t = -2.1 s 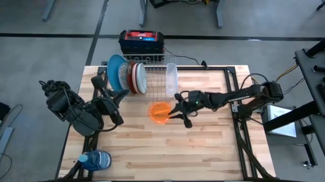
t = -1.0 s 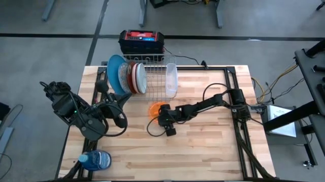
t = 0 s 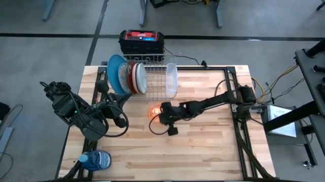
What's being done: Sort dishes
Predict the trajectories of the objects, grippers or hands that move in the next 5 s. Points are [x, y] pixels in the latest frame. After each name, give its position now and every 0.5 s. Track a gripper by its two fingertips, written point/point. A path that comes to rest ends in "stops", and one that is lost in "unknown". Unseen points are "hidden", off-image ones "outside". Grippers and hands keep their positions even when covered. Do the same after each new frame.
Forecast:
orange plastic lid: [158, 113] [156, 112] [160, 113] [163, 105] [162, 90] [160, 76] [157, 70] [152, 71] [148, 72] stops
robot's left gripper: [132, 93]/[132, 93] [131, 93]/[131, 93] [130, 92]/[130, 92] [130, 92]/[130, 92] [130, 92]/[130, 92] [129, 92]/[129, 92] [121, 82]/[121, 82] [117, 78]/[117, 78] stops
robot's right gripper: [160, 122]/[160, 122] [162, 119]/[162, 119] [173, 119]/[173, 119] [187, 115]/[187, 115] [190, 115]/[190, 115] [172, 79]/[172, 79] [154, 73]/[154, 73] [147, 73]/[147, 73] [147, 72]/[147, 72] [147, 73]/[147, 73] [145, 72]/[145, 72]

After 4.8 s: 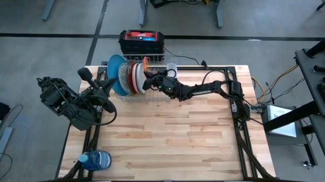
orange plastic lid: [146, 69] [145, 71] [146, 76] [147, 80] stops
robot's left gripper: [117, 78]/[117, 78] [117, 78]/[117, 78] [117, 78]/[117, 78] [117, 78]/[117, 78] [117, 78]/[117, 78] [123, 89]/[123, 89] [145, 124]/[145, 124] [141, 145]/[141, 145] [126, 121]/[126, 121] [130, 123]/[130, 123] [132, 109]/[132, 109]
robot's right gripper: [145, 72]/[145, 72] [145, 73]/[145, 73] [144, 77]/[144, 77] [144, 78]/[144, 78] [142, 79]/[145, 78] [139, 82]/[143, 78] [148, 106]/[148, 100] [189, 112]/[189, 110] [201, 107]/[201, 107] [203, 104]/[203, 104] [202, 102]/[202, 102]

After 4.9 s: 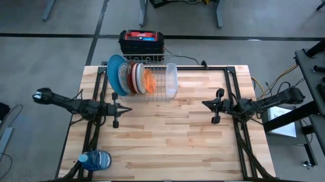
robot's left gripper: [132, 111]/[132, 111] [125, 94]/[125, 94] [109, 78]/[109, 78] [96, 70]/[96, 70] [99, 68]/[99, 68] [97, 67]/[97, 67] [90, 69]/[90, 69] [95, 69]/[95, 69] stops
robot's right gripper: [202, 102]/[202, 102] [202, 102]/[202, 102] [202, 102]/[202, 102] [202, 101]/[202, 100] [201, 101]/[201, 101] [201, 101]/[201, 101] [201, 101]/[201, 101] [201, 103]/[201, 102] [201, 103]/[201, 103] [201, 103]/[201, 103] [202, 113]/[202, 113]

